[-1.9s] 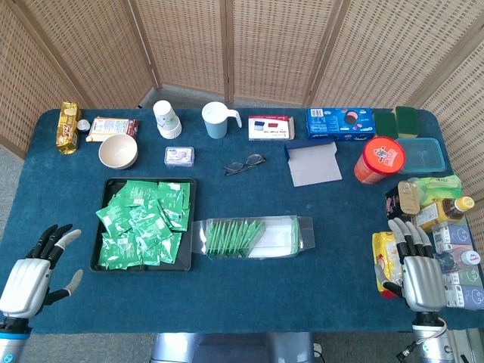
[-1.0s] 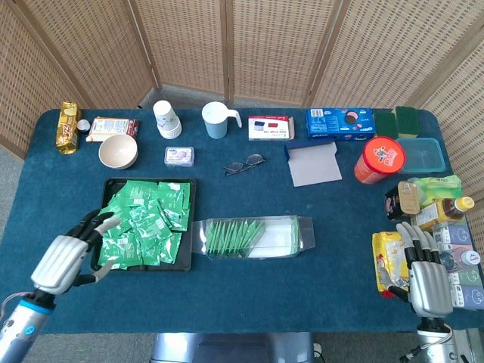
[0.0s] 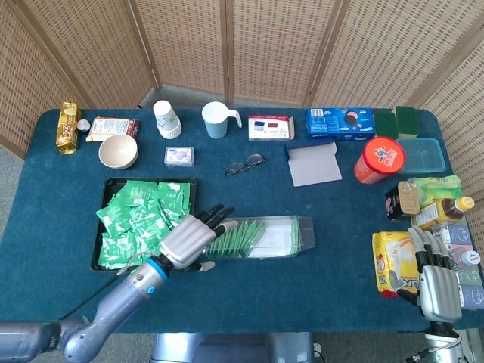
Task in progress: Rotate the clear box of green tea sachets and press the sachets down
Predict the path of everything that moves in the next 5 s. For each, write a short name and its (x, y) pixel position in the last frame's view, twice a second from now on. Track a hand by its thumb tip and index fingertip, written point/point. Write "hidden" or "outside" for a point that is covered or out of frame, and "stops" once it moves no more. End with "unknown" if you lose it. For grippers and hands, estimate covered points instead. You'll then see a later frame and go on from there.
clear plastic box of tea sachets: (253, 237) (253, 237) (253, 237) (252, 236) (253, 237) (253, 234) (253, 224) (253, 221) (251, 215) (243, 207) (237, 202)
green tea sachet: (251, 236) (251, 236) (251, 236) (251, 234) (251, 236) (252, 237) (253, 227) (253, 227) (252, 223) (253, 212) (251, 206)
left robot hand: (213, 264)/(237, 223) (236, 268)/(249, 233) (241, 256)/(258, 217) (247, 246)/(262, 209) (249, 224)/(256, 200) (252, 208)/(257, 197) (251, 203)/(253, 199) (250, 196)/(250, 193) (247, 186)/(250, 184) (236, 179)/(241, 170) (220, 176)/(225, 161)
right robot hand: (392, 271)/(410, 228) (396, 271)/(415, 228) (403, 275)/(425, 232) (407, 278)/(430, 235) (403, 278)/(426, 234) stops

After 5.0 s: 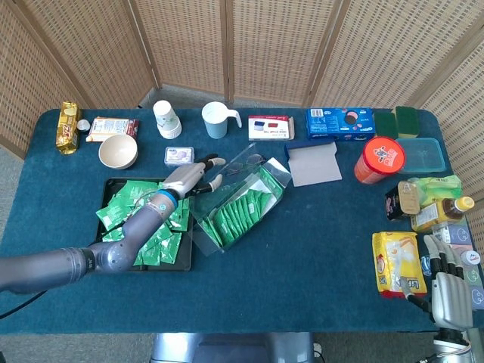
left robot hand: (220, 176)/(225, 161) (197, 180)/(200, 163) (178, 179)/(178, 151) (178, 188)/(176, 151) (170, 200)/(171, 156) (169, 211)/(184, 170) (191, 216)/(216, 185) (217, 224)/(244, 198) (239, 221)/(261, 204) (249, 216)/(265, 203) (250, 212)/(263, 200)
right robot hand: (402, 278)/(426, 236) (398, 276)/(420, 234) (396, 276)/(418, 235) (396, 277)/(418, 235) (395, 276)/(417, 235) (397, 277)/(418, 235) (398, 278)/(421, 237) (400, 279)/(424, 239) (407, 281)/(433, 242) (412, 283)/(439, 243) (413, 283)/(441, 245)

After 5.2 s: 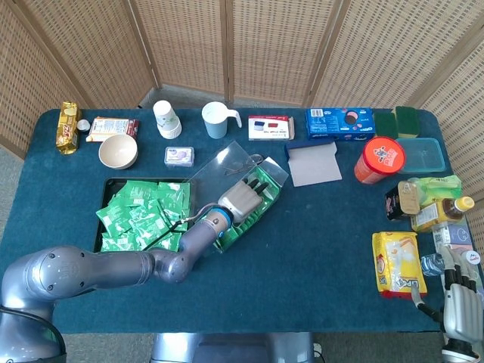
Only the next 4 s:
green tea sachet: (250, 204) (250, 202) (250, 198) (232, 188) (165, 201) (124, 232) (126, 251) stops
left robot hand: (250, 210)/(262, 199) (248, 207)/(260, 194) (247, 203)/(258, 188) (223, 200)/(232, 176) (154, 210)/(158, 188) (110, 229)/(112, 202) (90, 247)/(92, 207) (64, 266)/(59, 225) (54, 278)/(48, 237)
right robot hand: (414, 284)/(442, 245) (414, 284)/(442, 246) (413, 283)/(441, 245) (403, 281)/(430, 240) (391, 275)/(412, 234) (380, 271)/(397, 230) (376, 269)/(390, 226) (373, 264)/(382, 220) (372, 261)/(378, 217)

